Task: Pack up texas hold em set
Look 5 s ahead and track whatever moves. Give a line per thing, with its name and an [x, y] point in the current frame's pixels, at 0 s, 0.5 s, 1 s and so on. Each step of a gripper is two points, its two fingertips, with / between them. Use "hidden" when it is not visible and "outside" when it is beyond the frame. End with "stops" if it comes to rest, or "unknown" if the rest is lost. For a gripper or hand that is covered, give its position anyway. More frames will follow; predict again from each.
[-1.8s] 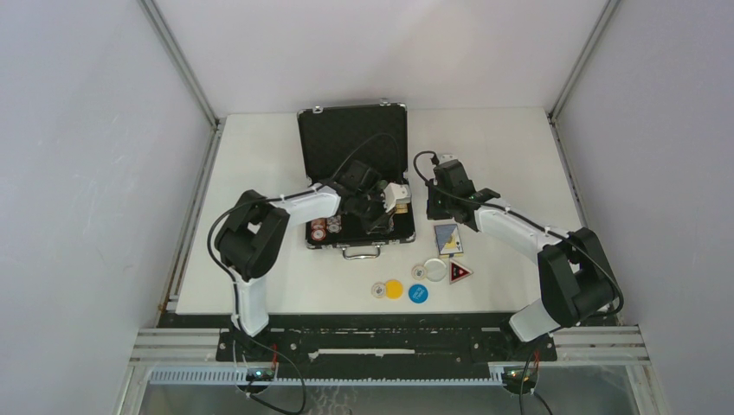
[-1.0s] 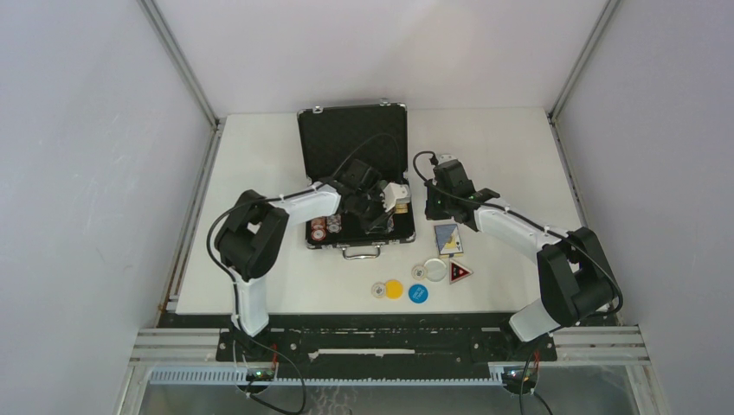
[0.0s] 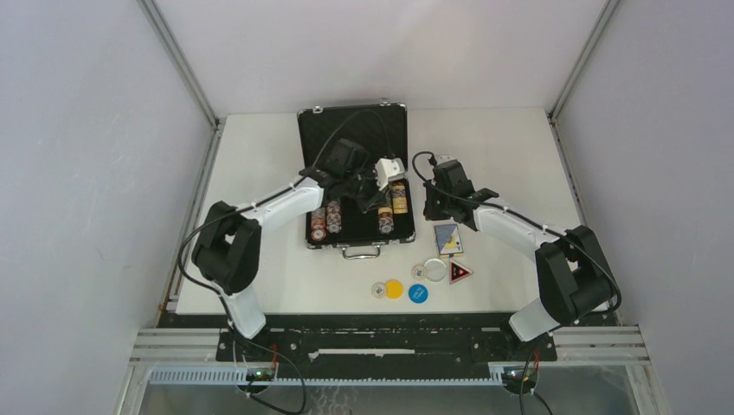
robot's left gripper: [388, 202]/[388, 204] [346, 176]/[348, 177] [315, 188]/[337, 189] [372, 227]/[386, 253] [372, 263]/[380, 292] [374, 269]/[380, 299] [373, 271]/[378, 302] [380, 271]/[383, 301] stops
robot's right gripper: [425, 212]/[425, 212] [415, 221]/[415, 221] [434, 224]/[448, 224] [418, 246]/[430, 245] [428, 242]/[440, 241] stops

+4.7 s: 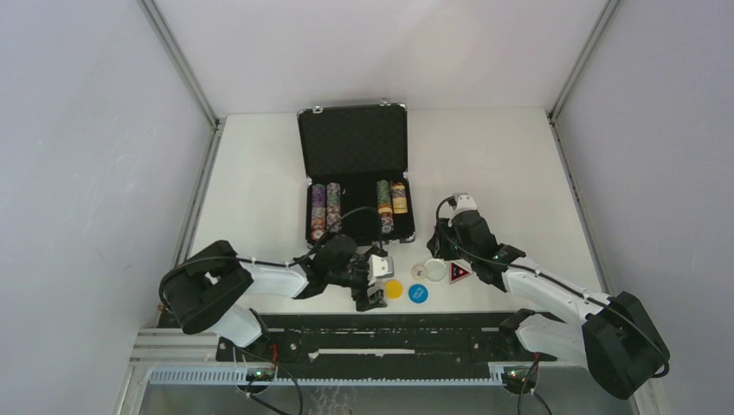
robot's left gripper: [385, 276]/[387, 305] [383, 273]/[387, 303] [384, 273]/[386, 303] [385, 272]/[388, 303] [382, 282]/[381, 314] [356, 224]/[374, 255] [299, 205]/[331, 213] stops
robot's right gripper: [428, 244]/[438, 244] [427, 245]/[438, 244] [426, 245]/[437, 244] [426, 245]/[437, 244] [423, 247]/[436, 245] [389, 271]/[404, 256] [378, 294]/[386, 272] [367, 289]/[367, 289] [368, 299]/[368, 299] stops

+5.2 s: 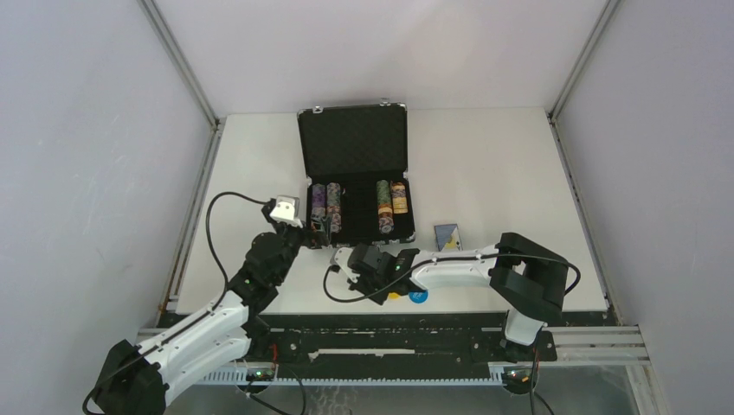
robot's right gripper: [370, 295]/[370, 295] [377, 293]/[377, 293] [374, 286]/[374, 286] [376, 277]/[389, 257] [376, 288]/[391, 264] [374, 290]/[387, 269] [374, 289]/[385, 271] stops

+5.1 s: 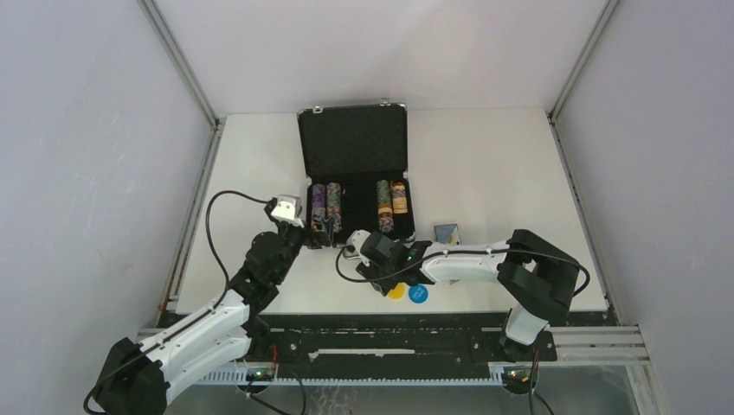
robot's left gripper: [302, 207]/[333, 213] [305, 213]/[335, 217] [330, 220]/[351, 220] [363, 245]/[374, 238] [383, 253]/[389, 249] [388, 262]/[393, 259] [391, 269]/[395, 266] [394, 272]/[397, 270] [396, 272]/[396, 272] [397, 245]/[397, 245] [387, 213]/[387, 213]
robot's right gripper: [377, 287]/[385, 276] [380, 283]/[389, 272] [384, 278]/[393, 266] [388, 274]/[397, 263] [388, 273]/[397, 261] [388, 272]/[398, 260] [390, 273]/[399, 262] [391, 275]/[400, 263] [392, 275]/[402, 263] [415, 246]/[432, 234] [428, 234]/[446, 227]

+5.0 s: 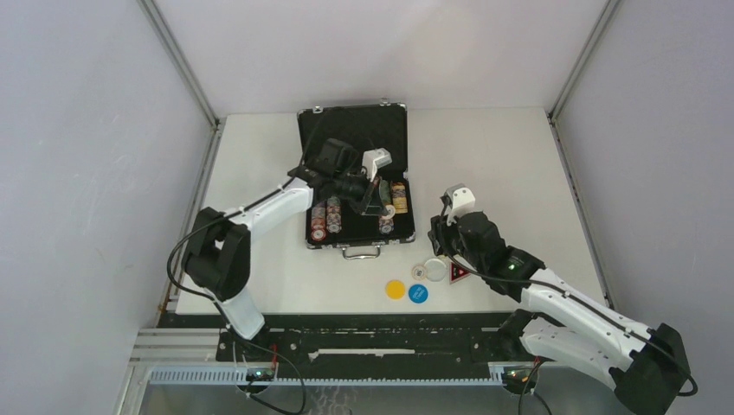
robot's left gripper: [387, 213]/[387, 213] [399, 214]/[399, 214] [403, 212]/[403, 212] [400, 218]/[400, 218] [400, 212]/[400, 212] [399, 209]/[399, 209] [396, 208]/[397, 211] [396, 208]/[397, 210] [393, 200]/[394, 203] [389, 162]/[390, 162] [330, 163]/[337, 164]
robot's right gripper: [428, 234]/[446, 227] [429, 231]/[447, 224] [432, 231]/[450, 225] [433, 231]/[450, 226] [434, 231]/[451, 226] [433, 232]/[450, 227] [432, 234]/[449, 229] [432, 234]/[448, 229] [432, 235]/[448, 229] [431, 234]/[447, 230] [411, 208]/[427, 206]

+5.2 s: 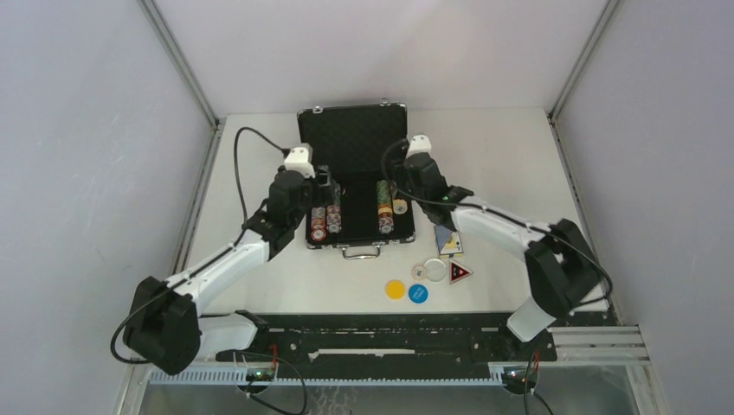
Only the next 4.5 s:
robot's left gripper: [310, 182]/[335, 182] [300, 192]/[326, 192] [300, 193]/[326, 192] [301, 193]/[326, 192] [301, 193]/[326, 192] [303, 194]/[327, 193] [304, 195]/[329, 194] [329, 196]/[349, 200] [373, 217]/[379, 228] [379, 224]/[379, 224]
robot's right gripper: [394, 183]/[410, 181] [386, 175]/[398, 173] [390, 177]/[398, 175] [390, 178]/[397, 177] [389, 181]/[396, 179] [392, 184]/[392, 184] [394, 181]/[394, 181] [397, 201]/[397, 201] [385, 218]/[385, 218] [383, 222]/[383, 222]

